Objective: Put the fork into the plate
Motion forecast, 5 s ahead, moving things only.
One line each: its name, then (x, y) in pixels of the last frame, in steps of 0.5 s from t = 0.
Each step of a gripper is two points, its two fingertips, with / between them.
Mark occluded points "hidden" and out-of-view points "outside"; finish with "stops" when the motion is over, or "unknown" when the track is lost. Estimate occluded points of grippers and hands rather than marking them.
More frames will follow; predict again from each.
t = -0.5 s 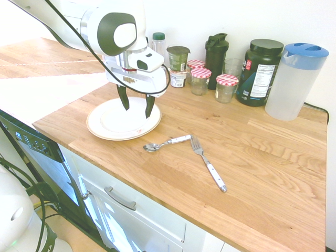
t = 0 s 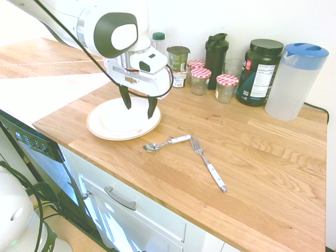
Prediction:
fork with white handle: (208, 163) (208, 163) (208, 163) (208, 163) (208, 163) (208, 163) (208, 163) (210, 163) (213, 160) (212, 154) (187, 119)
robot gripper: (129, 109)/(149, 119) (151, 126)/(176, 135) (174, 142)/(203, 151) (193, 157)/(227, 164) (201, 164)/(234, 169) (202, 168)/(233, 172) (204, 171)/(225, 174) (207, 169)/(216, 170) (209, 165)/(215, 166) (208, 159)/(215, 160) (183, 124)/(190, 125)

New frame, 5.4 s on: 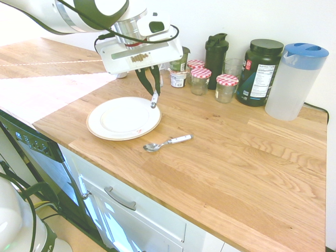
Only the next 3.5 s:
fork with white handle: (158, 89) (148, 94) (139, 95) (133, 97) (133, 102) (133, 105) stops
robot gripper: (153, 96)/(159, 96) (144, 99)/(150, 99) (137, 100)/(142, 100) (131, 102)/(137, 101) (132, 106)/(137, 105) (132, 109)/(137, 108) (129, 112)/(137, 109) (125, 114)/(137, 110)

